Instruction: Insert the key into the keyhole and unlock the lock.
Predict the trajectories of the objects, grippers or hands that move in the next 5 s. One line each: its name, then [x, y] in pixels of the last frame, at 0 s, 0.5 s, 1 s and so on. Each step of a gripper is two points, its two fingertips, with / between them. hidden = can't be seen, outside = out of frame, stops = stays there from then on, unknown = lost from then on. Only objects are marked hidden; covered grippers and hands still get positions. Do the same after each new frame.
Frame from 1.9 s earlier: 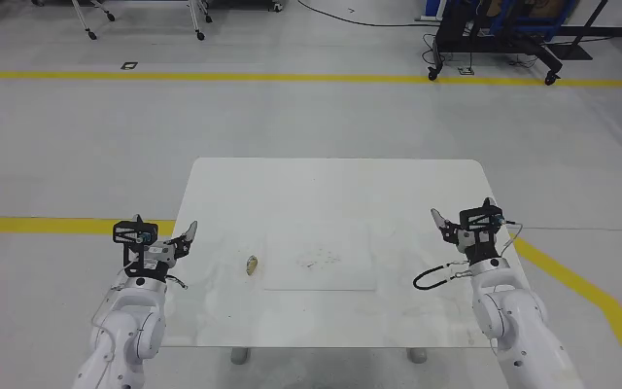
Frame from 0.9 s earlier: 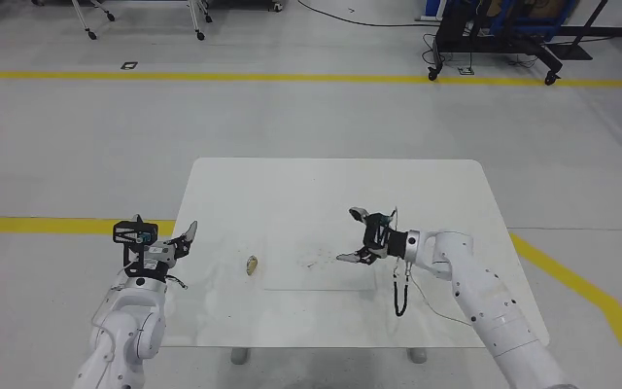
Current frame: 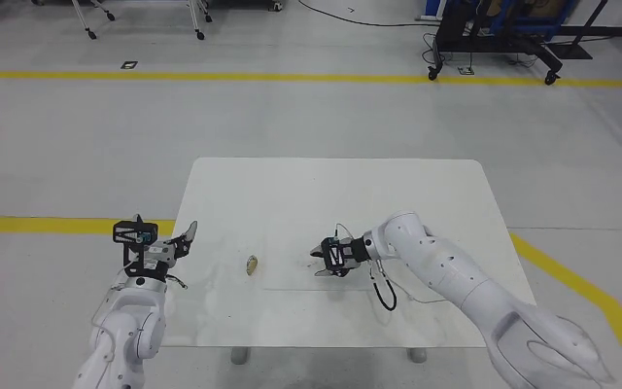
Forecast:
small silver key: [311, 265] [311, 265] [310, 261] [310, 260] [311, 259] [312, 259] [313, 258] [315, 253] [319, 242] [322, 232] [319, 228]
robot's left gripper: [141, 217]/[203, 225] [141, 217]/[203, 225] [141, 217]/[203, 225] [141, 217]/[203, 225] [175, 205]/[235, 225] [210, 202]/[263, 234] [269, 211]/[295, 258] [275, 218]/[292, 264] [267, 206]/[294, 249] [241, 198]/[284, 232] [276, 205]/[287, 234]
robot's right gripper: [317, 279]/[312, 254] [310, 275]/[306, 254] [305, 267]/[305, 266] [307, 259]/[307, 258] [307, 259]/[307, 258] [304, 260]/[304, 259] [305, 261]/[305, 260] [310, 259]/[310, 258] [314, 254]/[314, 254] [320, 232]/[320, 232] [322, 221]/[322, 221]

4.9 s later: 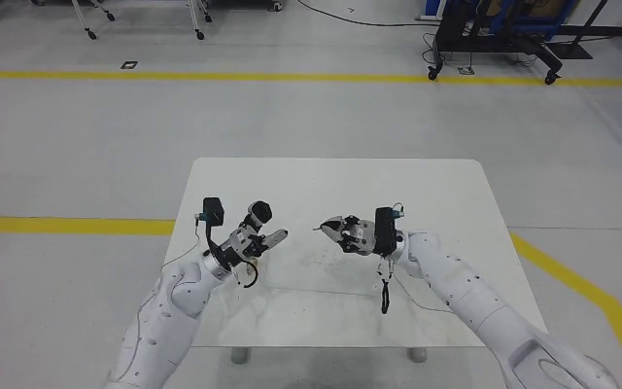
small silver key: [320, 229] [314, 227] [313, 224] [311, 225] [310, 229] [311, 235] [315, 243] [323, 239] [331, 232] [338, 226] [338, 226]
robot's left gripper: [268, 206]/[286, 238] [297, 206]/[299, 231] [307, 217]/[309, 226] [312, 226]/[312, 227] [309, 229]/[309, 230] [313, 243]/[313, 244] [315, 247]/[315, 247] [314, 246]/[314, 247] [288, 211]/[292, 245] [248, 222]/[275, 270] [230, 248]/[258, 286]
robot's right gripper: [320, 227]/[320, 226] [316, 223]/[316, 222] [311, 221]/[311, 221] [312, 219]/[312, 219] [314, 237]/[316, 209] [321, 255]/[321, 230] [318, 253]/[317, 240] [319, 246]/[318, 246] [332, 230]/[332, 229] [342, 226]/[342, 226] [342, 226]/[342, 226]

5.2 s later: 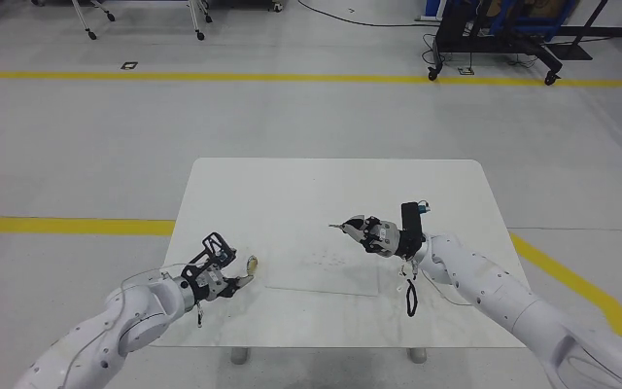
small silver key: [338, 226] [338, 226] [338, 226] [338, 226] [338, 226] [335, 222] [335, 202] [344, 189] [337, 172] [324, 179] [310, 189]
brass padlock: [252, 265] [252, 265] [255, 259] [257, 252] [263, 234] [270, 221] [292, 209] [301, 195] [310, 204] [311, 206] [308, 209]
robot's left gripper: [235, 254]/[255, 282] [247, 259]/[260, 278] [255, 264]/[256, 265] [258, 257]/[258, 257] [260, 230]/[261, 230] [261, 224]/[262, 225] [285, 209]/[286, 209] [294, 194]/[294, 194] [302, 203]/[302, 203] stops
robot's right gripper: [342, 226]/[342, 226] [342, 226]/[342, 226] [342, 226]/[342, 226] [342, 226]/[342, 226] [342, 226]/[342, 226] [342, 226]/[342, 226] [341, 203]/[341, 203] [351, 190]/[351, 190] [344, 174]/[344, 173] [330, 179]/[330, 179] [318, 188]/[318, 188]

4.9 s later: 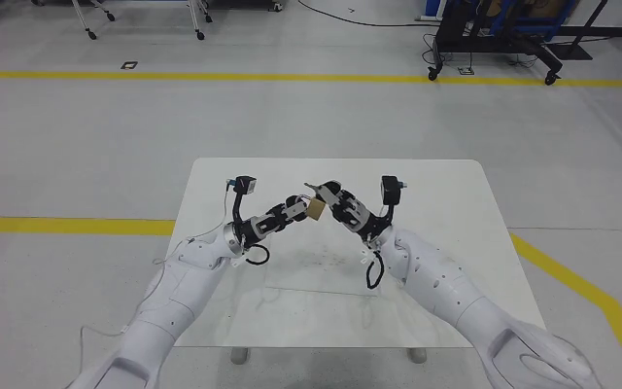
small silver key: [312, 187] [304, 198] [308, 192] [314, 194] [316, 204] [313, 208] [309, 212] stops
brass padlock: [312, 207] [291, 216] [288, 210] [291, 205] [298, 204] stops
robot's left gripper: [305, 204]/[305, 204] [303, 201]/[303, 201] [299, 198]/[299, 198] [296, 189]/[296, 189] [301, 189]/[301, 189] stops
robot's right gripper: [319, 187]/[319, 187] [309, 197]/[309, 197] [321, 189]/[321, 188] [323, 191]/[323, 191] [320, 211]/[321, 211] [312, 217]/[312, 217] [311, 215]/[311, 215] [311, 212]/[312, 212] [309, 211]/[309, 211] stops

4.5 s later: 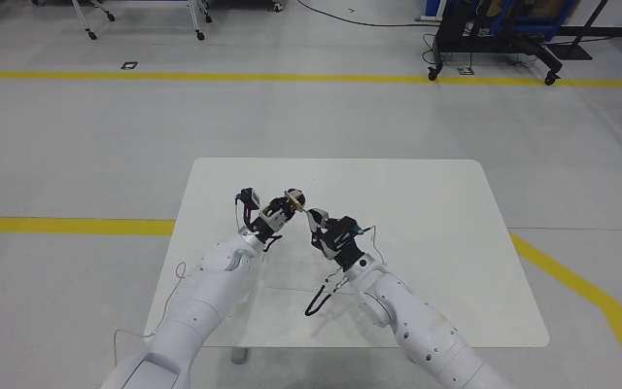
robot's right gripper: [307, 211]/[307, 211] [306, 212]/[306, 211] [305, 211]/[306, 211] [307, 209]/[308, 209] [306, 209]/[307, 209] [305, 210]/[305, 210] [304, 210]/[304, 210] [298, 212]/[313, 201] [287, 228]/[332, 196] [313, 221]/[330, 211] [308, 214]/[312, 214]

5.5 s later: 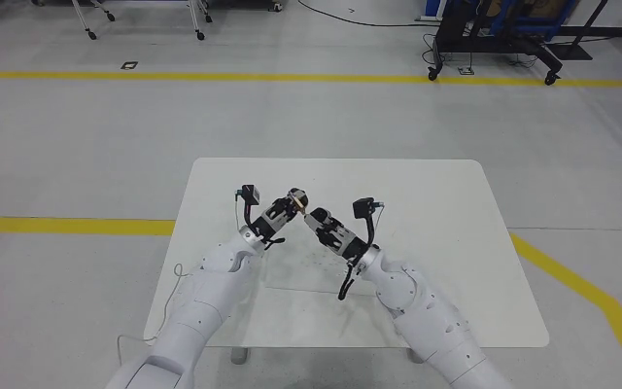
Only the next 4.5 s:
small silver key: [304, 213] [307, 212] [311, 213] [315, 214] [316, 217] [314, 218] [296, 229] [303, 253] [316, 260] [328, 267]
brass padlock: [297, 202] [300, 203] [303, 205] [306, 207] [307, 209] [305, 209] [300, 214] [312, 242] [320, 248] [328, 255]
robot's left gripper: [304, 190]/[304, 190] [307, 192]/[307, 192] [310, 194]/[310, 194] [309, 194]/[309, 194] [313, 198]/[312, 198] [309, 195]/[309, 195] [306, 194]/[306, 194] [324, 226]/[324, 226] [324, 246]/[331, 250] [286, 213]/[306, 231]
robot's right gripper: [303, 217]/[311, 213] [308, 211]/[308, 211] [313, 208]/[313, 209] [319, 208]/[319, 209] [316, 215]/[316, 215] [319, 211]/[313, 219] [348, 198]/[341, 202] [358, 201]/[348, 205] [358, 201]/[348, 205] [360, 196]/[353, 200]

